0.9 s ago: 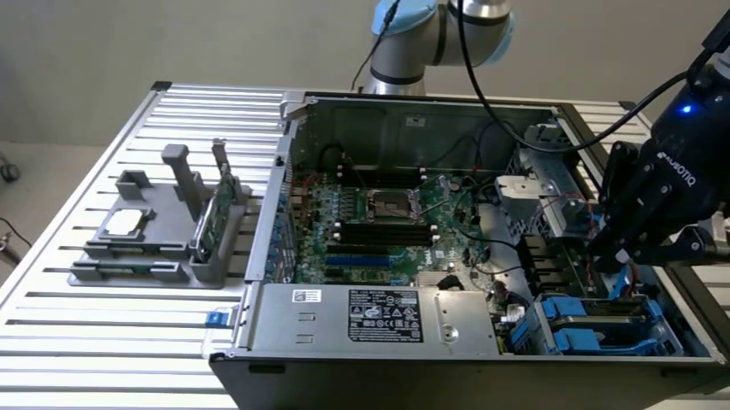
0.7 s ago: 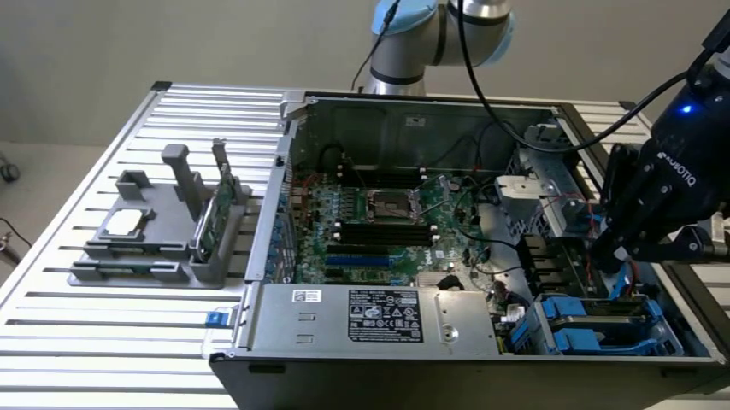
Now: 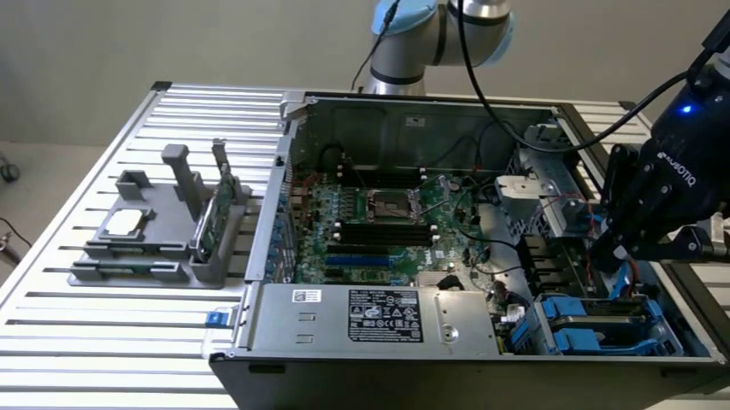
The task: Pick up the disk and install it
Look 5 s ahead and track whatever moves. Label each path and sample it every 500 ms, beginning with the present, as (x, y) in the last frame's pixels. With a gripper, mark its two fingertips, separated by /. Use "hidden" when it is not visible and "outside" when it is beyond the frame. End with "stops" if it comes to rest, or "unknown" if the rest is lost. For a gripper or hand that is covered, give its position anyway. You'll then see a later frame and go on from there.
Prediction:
gripper: (597, 270)/(594, 264) (593, 270)/(590, 264) (593, 272)/(591, 267) (594, 280)/(591, 275) (593, 289)/(591, 283) (594, 293)/(591, 287) (596, 299)/(593, 293) stops

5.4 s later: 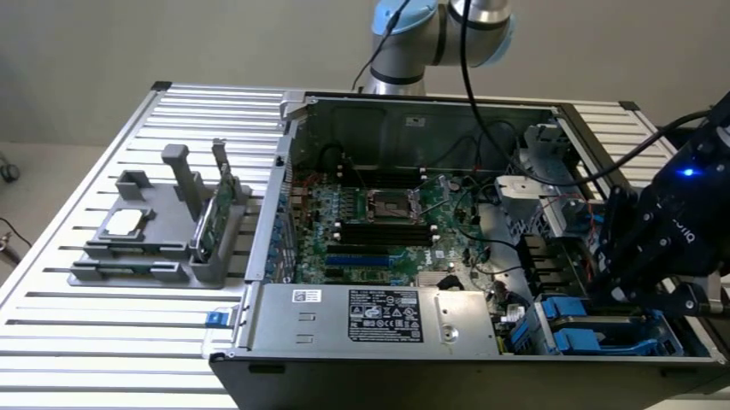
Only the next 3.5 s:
gripper: (594, 304)/(591, 298) (593, 307)/(591, 301) (591, 309)/(589, 303) (591, 309)/(588, 303) (596, 309)/(591, 295) (597, 300)/(591, 286) (589, 292)/(583, 278) (588, 292)/(582, 278)

